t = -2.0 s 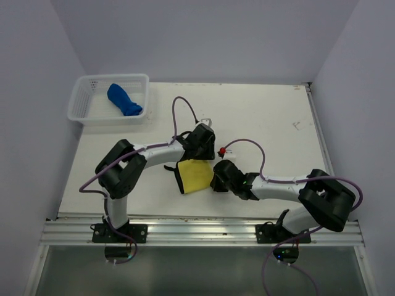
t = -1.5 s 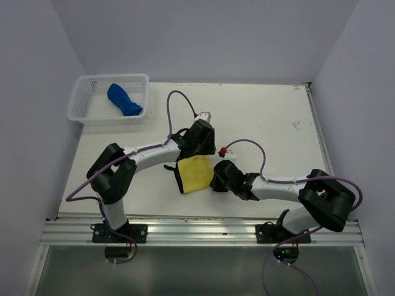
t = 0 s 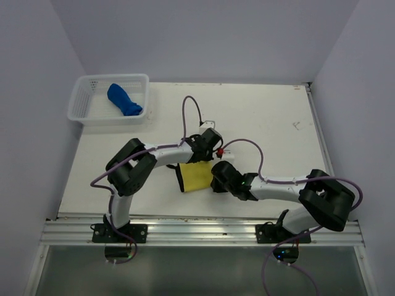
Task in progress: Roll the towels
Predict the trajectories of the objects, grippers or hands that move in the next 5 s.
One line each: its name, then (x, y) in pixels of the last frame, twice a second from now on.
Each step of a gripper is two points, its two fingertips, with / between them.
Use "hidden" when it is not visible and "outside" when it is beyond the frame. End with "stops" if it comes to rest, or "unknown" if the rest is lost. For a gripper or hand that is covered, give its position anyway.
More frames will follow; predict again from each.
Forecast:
yellow towel with black trim: (195, 173) (189, 177) (187, 177) (186, 178) (185, 184) (184, 187) (183, 189) stops
robot's left gripper: (206, 155)/(207, 155) (202, 158)/(202, 158) (198, 158)/(198, 158) (197, 159)/(197, 159) (192, 161)/(192, 161) (188, 167)/(188, 167) stops
robot's right gripper: (212, 184)/(212, 184) (206, 188)/(206, 188) (204, 191)/(204, 190) (200, 193)/(200, 192) (202, 193)/(203, 193) (202, 198)/(204, 194) (197, 200)/(203, 193) (205, 174)/(206, 173) (198, 182)/(199, 181) (195, 185)/(197, 184) (191, 192)/(192, 191)

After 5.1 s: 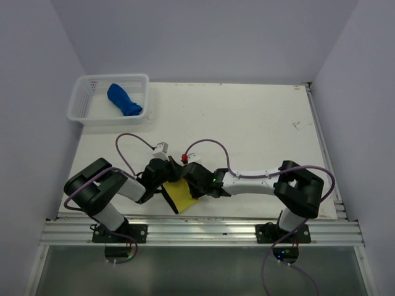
yellow towel with black trim: (181, 190) (186, 193) (186, 193) (186, 193) (187, 193) (186, 190) (184, 191) (181, 197) (180, 202) stops
robot's left gripper: (186, 168)/(186, 168) (186, 170)/(186, 170) (186, 170)/(186, 170) (188, 169)/(188, 169) (189, 168)/(189, 168) (191, 164)/(191, 164) (190, 167)/(190, 167) (184, 175)/(184, 175) (180, 182)/(180, 182) stops
robot's right gripper: (191, 192)/(193, 191) (195, 191)/(202, 188) (205, 193)/(208, 192) (204, 194)/(212, 190) (208, 191)/(208, 191) (206, 192)/(206, 192) (201, 195)/(201, 195) (198, 201)/(198, 201) (197, 205)/(198, 201) (196, 203)/(203, 195) (198, 188)/(202, 186)

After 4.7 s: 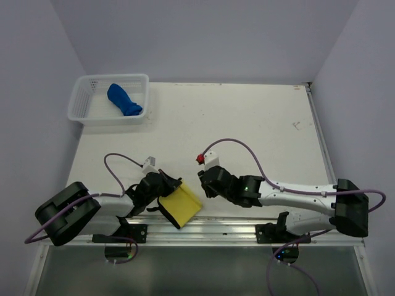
robot's left gripper: (181, 182)/(181, 182) (180, 182)/(180, 182) (180, 182)/(180, 182) (180, 182)/(180, 182) (180, 182)/(180, 182) (180, 182)/(180, 182) (180, 183)/(180, 183) (177, 183)/(177, 183) (175, 184)/(175, 184) (173, 188)/(173, 188) (168, 171)/(175, 167)
robot's right gripper: (202, 186)/(206, 183) (197, 197)/(201, 196) (195, 200)/(200, 199) (196, 199)/(204, 199) (195, 198)/(204, 198) (195, 201)/(202, 201) (193, 208)/(200, 207) (194, 208)/(194, 208) (194, 208)/(194, 208) (194, 207)/(195, 207) (199, 199)/(200, 199)

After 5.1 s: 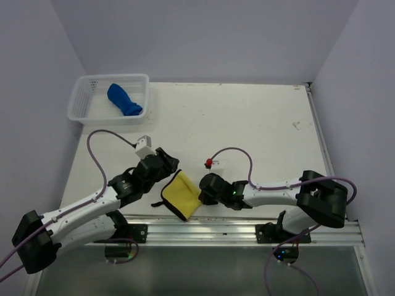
yellow towel with black trim: (181, 195) (181, 186) (181, 181) (181, 181) (181, 182) stops
robot's left gripper: (169, 164)/(177, 160) (180, 163)/(189, 160) (188, 164)/(198, 162) (189, 163)/(192, 163) (185, 167)/(186, 167) (182, 169)/(185, 169) (181, 171)/(183, 170) (181, 171)/(183, 171) (181, 171)/(183, 171) (181, 171)/(185, 170) (177, 163)/(183, 161)
robot's right gripper: (200, 197)/(201, 197) (201, 186)/(201, 186) (198, 185)/(199, 185) (198, 185)/(198, 185) (198, 185)/(198, 185) (195, 189)/(198, 189) (197, 185)/(205, 185) (190, 184)/(197, 184) (191, 186)/(194, 186) (193, 187)/(193, 187) (194, 188)/(194, 188)

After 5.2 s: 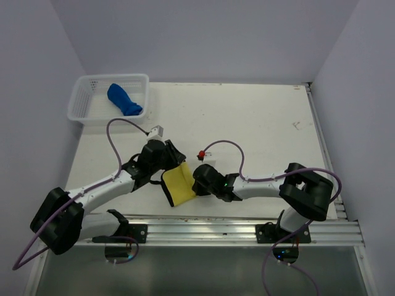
yellow towel with black trim: (180, 184) (180, 184) (180, 185) (180, 185) (180, 185) (180, 186) (177, 191) (178, 188) (177, 189) (177, 191) (175, 194)
robot's left gripper: (179, 159)/(185, 157) (189, 164)/(193, 162) (184, 166)/(189, 165) (185, 165)/(190, 164) (185, 167)/(189, 167) (187, 167)/(187, 167) (182, 169)/(182, 169) (185, 163)/(185, 163) (182, 167)/(182, 167) (179, 171)/(179, 171) (178, 172)/(178, 172)
robot's right gripper: (194, 188)/(194, 188) (195, 188)/(195, 188) (195, 188)/(195, 188) (194, 188)/(194, 188) (195, 188)/(195, 188) (196, 188)/(196, 188) (191, 190)/(191, 190) (192, 187)/(192, 187) (192, 189)/(192, 189) (191, 193)/(191, 193) (189, 197)/(189, 197)

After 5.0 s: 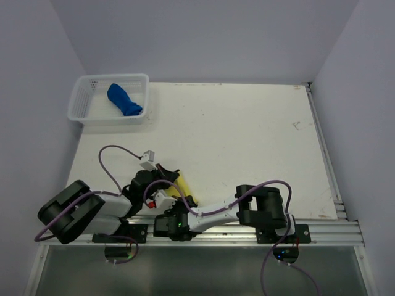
yellow towel with black trim: (175, 194) (175, 195) (175, 197) (176, 198) (176, 199) stops
robot's left gripper: (178, 172)/(178, 172) (173, 177)/(173, 177) (166, 174)/(170, 172) (181, 174)/(181, 174) (184, 184)/(184, 184) (183, 182)/(183, 182) (179, 182)/(179, 182) (179, 183)/(179, 183) (179, 183)/(179, 183) (179, 183)/(179, 183) (180, 179)/(180, 179)
robot's right gripper: (189, 197)/(189, 197) (185, 200)/(185, 200) (185, 202)/(185, 202) (185, 202)/(185, 202) (185, 202)/(185, 202) (185, 205)/(187, 202) (187, 209)/(192, 204) (191, 196)/(197, 192) (184, 205)/(192, 201) (188, 204)/(192, 202) (191, 202)/(191, 202)

